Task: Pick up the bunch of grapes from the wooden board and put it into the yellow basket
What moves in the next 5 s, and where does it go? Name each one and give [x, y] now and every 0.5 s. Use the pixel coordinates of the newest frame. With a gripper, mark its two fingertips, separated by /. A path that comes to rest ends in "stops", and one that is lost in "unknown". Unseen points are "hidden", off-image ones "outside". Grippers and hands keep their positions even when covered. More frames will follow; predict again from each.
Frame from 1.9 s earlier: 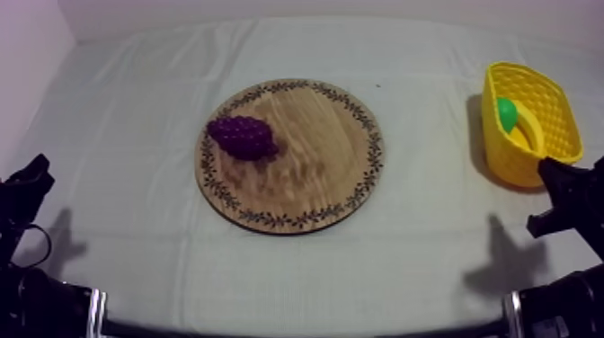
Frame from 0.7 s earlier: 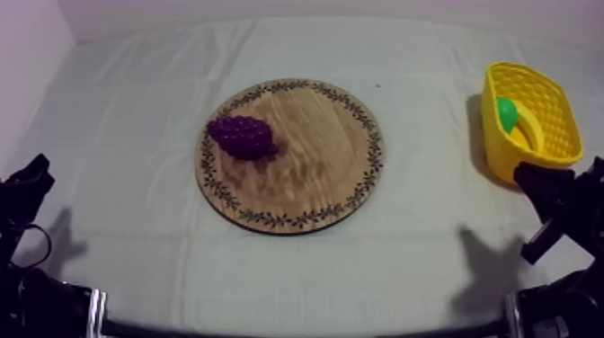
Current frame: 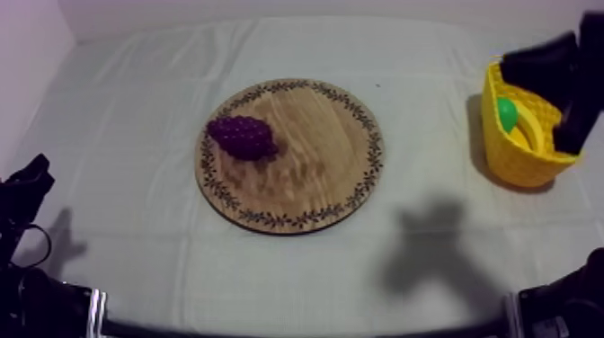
robot's right gripper: [513, 69]/[513, 68] outside outside [245, 17]/[245, 17] [242, 23]/[242, 22] [243, 37]/[256, 12] [235, 65]/[267, 9] [239, 121]/[264, 68] [236, 144]/[260, 95] [241, 154]/[264, 109] [244, 152]/[261, 116]

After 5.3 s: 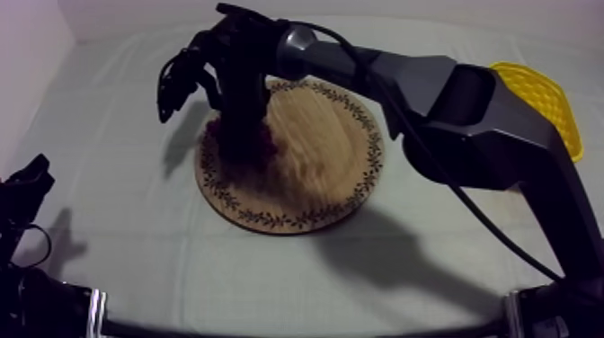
purple bunch of grapes: [243, 139] [260, 99] [278, 59] [295, 19] [419, 20] [484, 41] [512, 74] [539, 107] [522, 137] stops
robot's right gripper: [244, 153]/[260, 118] [232, 107]/[253, 71] [233, 60]/[259, 20] [292, 38]/[320, 3] [410, 25]/[442, 4] [514, 57]/[546, 46] [553, 96]/[583, 91] [530, 112]/[564, 107] [512, 116]/[557, 109] [532, 97]/[567, 91] [564, 79]/[580, 77]

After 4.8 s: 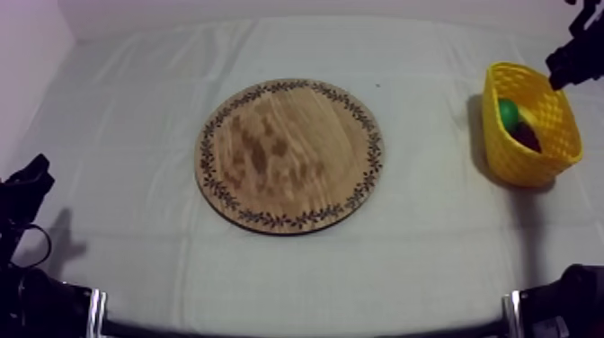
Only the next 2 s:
robot's right gripper: [554, 83]/[580, 78] [573, 81]/[577, 80] [568, 103]/[569, 103] [546, 154]/[546, 154] [540, 172]/[541, 172]

